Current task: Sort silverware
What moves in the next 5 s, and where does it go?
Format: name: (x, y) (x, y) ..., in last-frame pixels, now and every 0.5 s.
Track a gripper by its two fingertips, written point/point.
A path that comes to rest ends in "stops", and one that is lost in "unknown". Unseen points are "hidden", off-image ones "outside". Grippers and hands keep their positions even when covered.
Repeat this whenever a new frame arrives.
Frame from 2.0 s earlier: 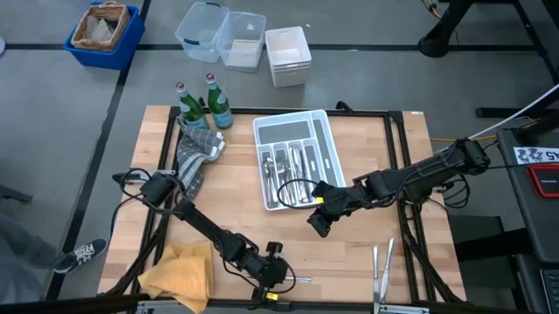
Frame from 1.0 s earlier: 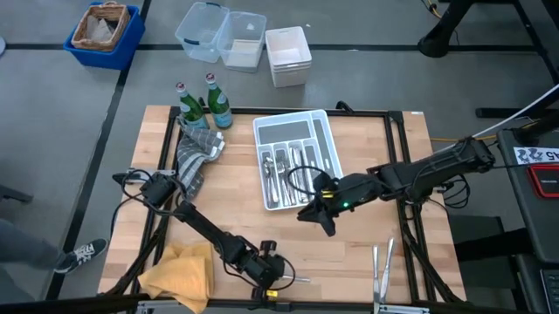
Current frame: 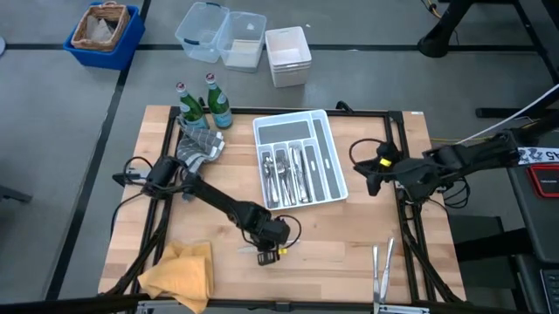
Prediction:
silver table knife: (268, 246) (267, 242) (265, 240) (262, 239) (262, 235) stops
robot's left gripper: (269, 240)/(270, 243) (268, 238)/(268, 240) (259, 229)/(260, 231) (261, 234)/(262, 236) (263, 234)/(263, 235) (264, 235)/(264, 236) (268, 235)/(268, 235) (269, 227)/(270, 233) stops
robot's right gripper: (353, 168)/(356, 165) (337, 187)/(339, 185) stops

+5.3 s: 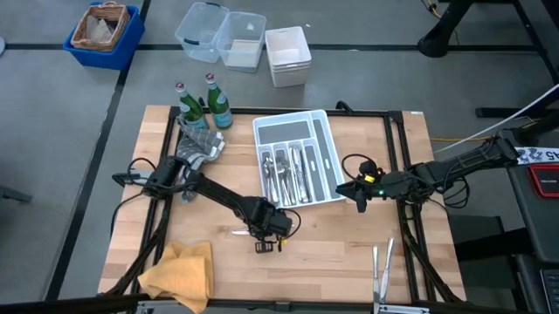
silver table knife: (263, 233) (273, 232) (282, 232) (290, 202) (296, 180) (297, 172) stops
robot's left gripper: (266, 228)/(266, 229) (266, 231)/(267, 233) (283, 231)/(283, 233) (293, 208)/(293, 210) (299, 176)/(298, 179) (302, 172)/(300, 173) (300, 177)/(298, 178) (304, 177)/(301, 178) (305, 166)/(301, 169) (300, 162)/(299, 165) (289, 184)/(289, 187)
robot's right gripper: (336, 190)/(337, 187) (336, 190)/(337, 187) (336, 190)/(337, 187) (336, 190)/(337, 187) (336, 190)/(337, 187) (336, 189)/(337, 187) (335, 189)/(337, 187) (335, 188)/(336, 186) (335, 191)/(336, 189) (341, 202)/(341, 201) (360, 229)/(362, 228)

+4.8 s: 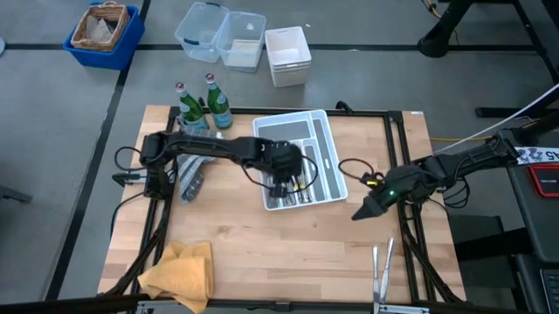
silver table knife: (376, 278) (376, 278) (376, 278) (376, 278) (376, 278) (376, 278) (375, 279) (358, 270) (350, 258) stops
robot's left gripper: (292, 171)/(291, 175) (288, 201)/(288, 204) (287, 209)/(288, 212) (287, 209)/(287, 212) (287, 209)/(287, 212) (287, 209)/(287, 212) (287, 209)/(287, 212) (287, 209)/(287, 212) (284, 209)/(284, 212) (281, 211)/(281, 214) (274, 222)/(273, 225)
robot's right gripper: (351, 219)/(353, 218) (371, 249)/(374, 248) (378, 264)/(382, 263) (373, 271)/(378, 270) (374, 269)/(379, 268) (375, 272)/(380, 271) (370, 270)/(373, 269) (355, 257)/(356, 257) (347, 246)/(348, 246) stops

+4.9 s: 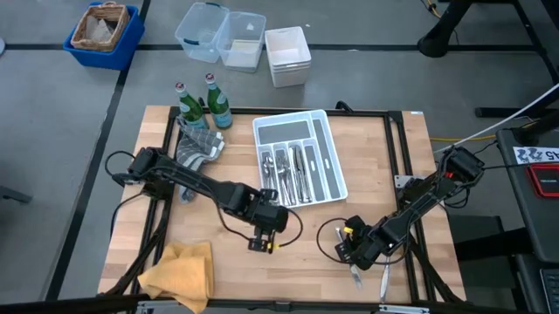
silver table knife: (349, 258) (354, 263) (354, 263) (354, 263) (354, 263) (354, 263) (354, 263) (355, 263) (355, 263) (344, 265) (315, 260)
robot's left gripper: (276, 222)/(276, 225) (264, 210)/(263, 214) (241, 200)/(241, 203) (243, 204)/(243, 207) (243, 201)/(243, 204) stops
robot's right gripper: (347, 250)/(351, 248) (353, 250)/(357, 248) (352, 262)/(357, 260) (351, 260)/(356, 257) (350, 259)/(355, 257) (350, 261)/(355, 259) (353, 260)/(357, 259) (353, 258)/(355, 258) (352, 259)/(354, 259) (343, 260)/(345, 259) (312, 258)/(314, 257)

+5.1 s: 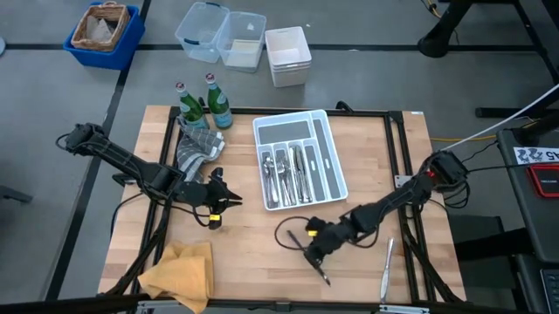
silver table knife: (309, 258) (297, 241) (298, 228) (300, 201) (299, 178) stops
robot's left gripper: (242, 199)/(242, 202) (242, 199)/(242, 202) (243, 196)/(243, 199) (243, 191)/(244, 194) (243, 191)/(244, 193) (243, 189)/(244, 191) (243, 188)/(244, 190) (243, 188)/(244, 190) (231, 177)/(231, 180) (210, 168)/(210, 170) (217, 172)/(217, 175)
robot's right gripper: (306, 255)/(307, 254) (295, 241)/(295, 239) (296, 231)/(295, 229) (299, 203)/(299, 201) (300, 178)/(299, 176) (300, 173)/(298, 172) (297, 173)/(295, 173) (294, 169)/(292, 169) (295, 166)/(294, 164) (305, 193)/(306, 191) (338, 225)/(341, 224)

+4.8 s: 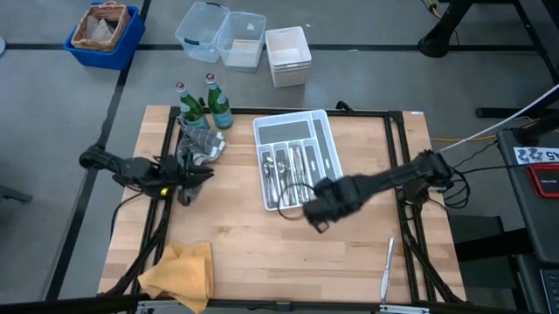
silver table knife: (387, 270) (387, 270) (387, 270) (387, 270) (387, 270) (387, 270) (387, 270) (369, 266) (351, 261) (335, 254) (325, 236)
robot's right gripper: (333, 210)/(335, 209) (355, 244)/(358, 243) (377, 259)/(379, 259) (379, 264)/(386, 264) (387, 273)/(393, 273) (386, 266)/(392, 265) (383, 267)/(389, 266) (376, 266)/(381, 265) (353, 271)/(354, 270) (330, 248)/(332, 248) (320, 233)/(321, 231)

